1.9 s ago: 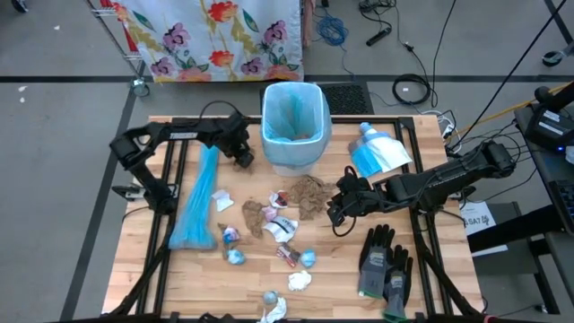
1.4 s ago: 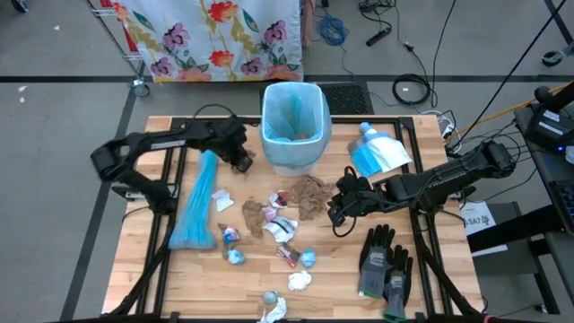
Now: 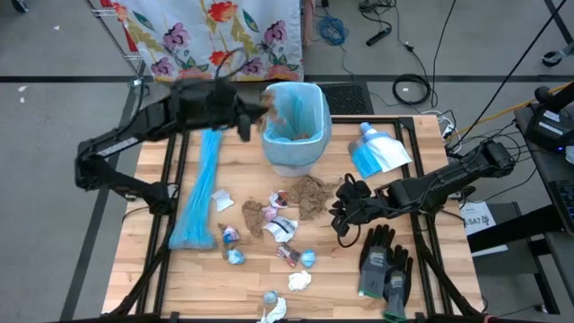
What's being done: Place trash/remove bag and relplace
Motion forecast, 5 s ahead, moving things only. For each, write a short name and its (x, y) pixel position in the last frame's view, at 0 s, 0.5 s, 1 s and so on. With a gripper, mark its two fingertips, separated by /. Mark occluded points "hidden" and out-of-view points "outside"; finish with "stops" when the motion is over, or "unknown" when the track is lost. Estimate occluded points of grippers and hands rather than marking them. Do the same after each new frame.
crumpled brown paper: (269, 107) (285, 98) (291, 107) (295, 121) (297, 130) stops
white paper scrap: (222, 200) (222, 200) (222, 200) (222, 200) (222, 200) (223, 200) (225, 201) (236, 188) (253, 133) (281, 104) (288, 136)
robot's left gripper: (267, 105)/(267, 105) (286, 93)/(290, 97) (269, 97)/(273, 105) (230, 117)/(234, 126) (217, 167)/(222, 174) (219, 186)/(223, 192) (219, 196)/(222, 200) (234, 189)/(234, 189) (236, 122)/(236, 123) (278, 95)/(279, 98) (267, 106)/(271, 114)

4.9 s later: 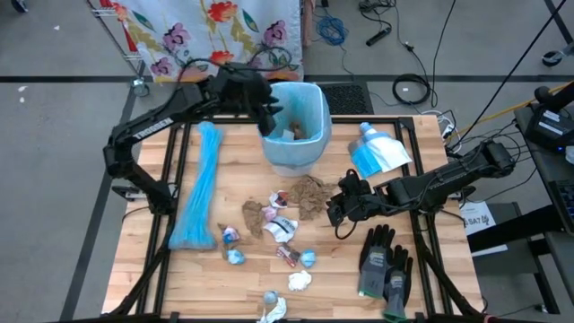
pink and blue wrapper: (231, 235) (231, 235) (231, 235) hidden hidden hidden hidden (261, 113) (281, 127) (297, 138) (297, 138)
crumpled blue ball: (236, 257) (236, 257) (236, 257) (236, 257) (241, 260) (248, 264) stops
robot's left gripper: (274, 102)/(278, 109) (244, 145)/(248, 152) (229, 203)/(234, 210) (228, 226)/(233, 232) (235, 234)/(237, 237) (235, 224)/(235, 224) (236, 151)/(236, 151) (268, 104)/(268, 105) (285, 94)/(287, 102) (251, 118)/(254, 126) (227, 171)/(231, 177)
robot's right gripper: (327, 202)/(331, 199) (327, 203)/(330, 199) (327, 209)/(330, 204) (329, 216)/(332, 211) (329, 217)/(332, 212) (330, 217)/(332, 212) (330, 213)/(332, 208) (327, 195)/(331, 192) (326, 191)/(330, 189) (326, 192)/(330, 189) (322, 201)/(325, 196)

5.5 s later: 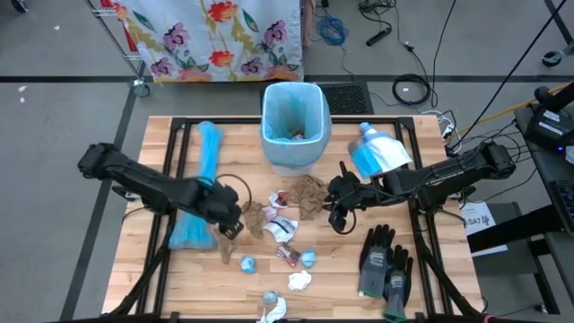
small brown paper scrap: (225, 244) (226, 245) (227, 247) hidden (236, 131) (273, 101) (282, 112) (291, 124) (294, 127) stops
robot's left gripper: (225, 216)/(231, 222) (227, 235)/(232, 241) (228, 239)/(228, 239) (226, 192)/(226, 192) (242, 120)/(242, 120) (280, 97)/(280, 97) (284, 90)/(286, 97) (265, 116)/(267, 123) (237, 147)/(239, 153) (236, 190)/(237, 195) (239, 192)/(241, 197)
robot's right gripper: (322, 207)/(324, 202) (324, 213)/(326, 208) (324, 213)/(326, 208) (323, 211)/(325, 206) (321, 195)/(324, 191) (321, 187)/(325, 184) (318, 190)/(322, 188) (318, 194)/(322, 191) (314, 208)/(315, 202) stops

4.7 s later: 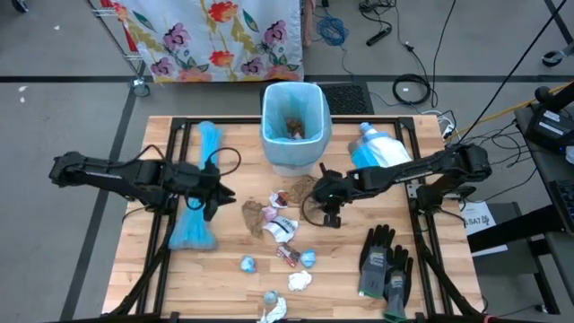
brown paper wad: (301, 189) (301, 189) (296, 160) (290, 131) (286, 112) (290, 125) (294, 128) stops
robot's left gripper: (235, 195)/(236, 201) (240, 186)/(242, 192) (237, 185)/(239, 191) (233, 175)/(235, 182) (234, 172)/(235, 178) (235, 173)/(236, 180) (235, 173)/(236, 180) (235, 173)/(237, 180) (235, 173)/(237, 180) (237, 172)/(239, 179) (238, 172)/(241, 177)
robot's right gripper: (319, 209)/(319, 203) (313, 206)/(314, 204) (320, 206)/(320, 206) (305, 154)/(305, 154) (291, 102)/(293, 101) (284, 110)/(290, 105) (293, 145)/(298, 138) (309, 176)/(312, 168) (317, 199)/(319, 192) (317, 198)/(320, 191) (313, 208)/(316, 201)

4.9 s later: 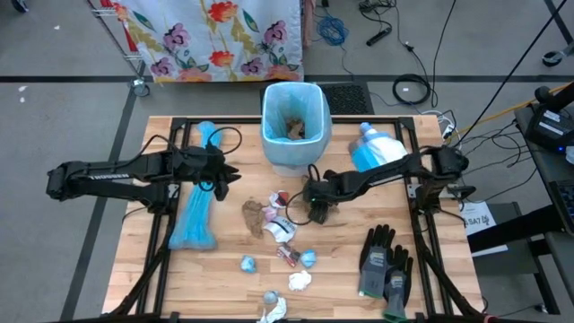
large crumpled brown napkin: (317, 207) (326, 215) (314, 174) (299, 123) (292, 111) (293, 120) stops
crumpled brown napkin: (254, 217) (254, 217) (254, 217) (254, 217) (254, 217) (254, 218) (254, 219) (258, 209) (263, 193) (282, 139) (293, 108)
robot's left gripper: (239, 172)/(241, 177) (239, 171)/(242, 176) (239, 171)/(242, 176) (239, 171)/(242, 176) (239, 171)/(242, 176) (244, 187)/(244, 194) (253, 207)/(252, 214) (255, 215)/(254, 215) (260, 190)/(260, 190) (279, 127)/(279, 127) (278, 104)/(282, 108)
robot's right gripper: (314, 204)/(317, 196) (321, 211)/(321, 210) (311, 165)/(311, 165) (301, 97)/(301, 97) (289, 99)/(294, 94) (315, 103)/(322, 95) (344, 128)/(352, 123) (357, 180)/(364, 172) (338, 225)/(343, 218) (335, 217)/(340, 211) (333, 218)/(335, 212)

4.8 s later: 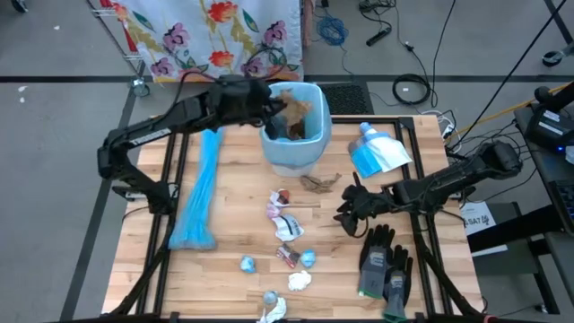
crumpled brown napkin: (293, 107) (293, 111) (293, 115) stops
twisted brown paper strip: (320, 183) (320, 183) (320, 184) (319, 184) (318, 176) (316, 168) (306, 155) (295, 140) (285, 128) stops
robot's left gripper: (283, 103)/(285, 105) (279, 115)/(284, 121) (255, 140)/(260, 146) (241, 168)/(247, 172) (237, 181)/(242, 185) (234, 188)/(237, 194) (241, 190)/(242, 195) (242, 196)/(242, 201) (244, 191)/(244, 197) (254, 194)/(253, 202) (266, 191)/(264, 199)
robot's right gripper: (334, 217)/(337, 211) (332, 212)/(334, 206) (331, 190)/(334, 181) (319, 189)/(322, 179) (324, 199)/(325, 199) (323, 182)/(323, 182) (307, 121)/(308, 121) (284, 111)/(290, 106) (307, 114)/(315, 108) (340, 164)/(348, 157) (332, 201)/(340, 196)

